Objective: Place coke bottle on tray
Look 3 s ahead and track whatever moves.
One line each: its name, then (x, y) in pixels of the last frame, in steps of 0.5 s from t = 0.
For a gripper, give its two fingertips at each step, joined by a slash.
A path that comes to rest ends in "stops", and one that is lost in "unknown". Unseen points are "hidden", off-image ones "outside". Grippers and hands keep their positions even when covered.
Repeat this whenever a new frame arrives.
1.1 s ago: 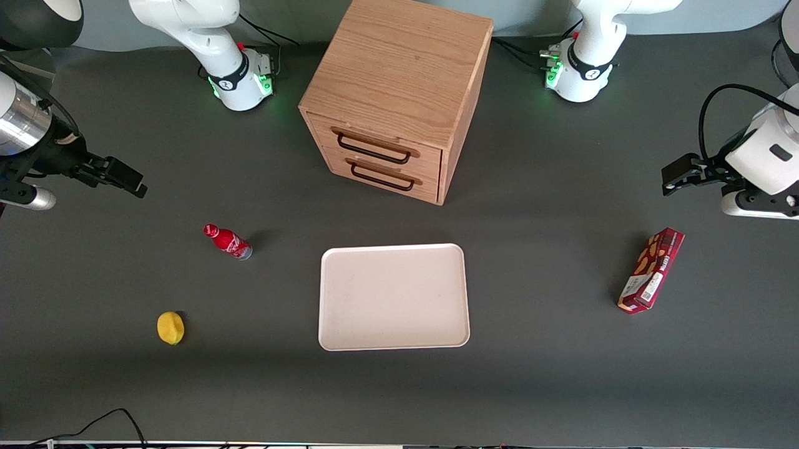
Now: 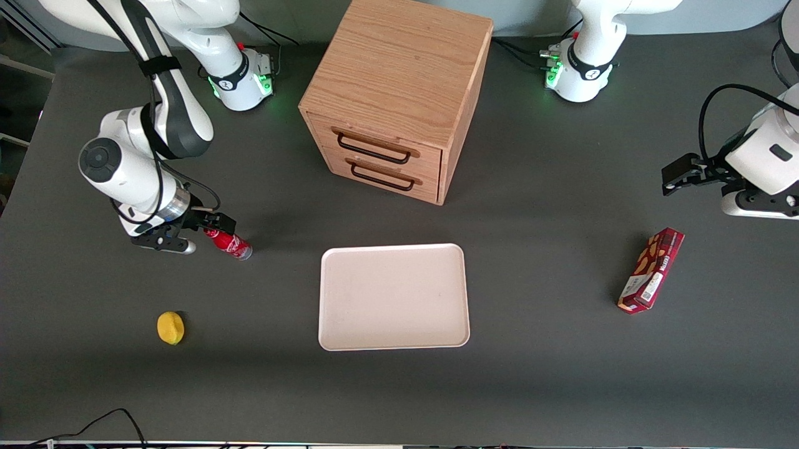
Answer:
red coke bottle: (230, 242) (230, 243) (224, 245) (221, 254) (289, 293) (322, 314) (330, 318)
left gripper: (230, 232)/(233, 222) (226, 234)/(229, 221) (216, 234)/(219, 223) (206, 244)/(211, 232) (276, 292)/(282, 282) (314, 318)/(319, 309) (322, 323)/(327, 314)

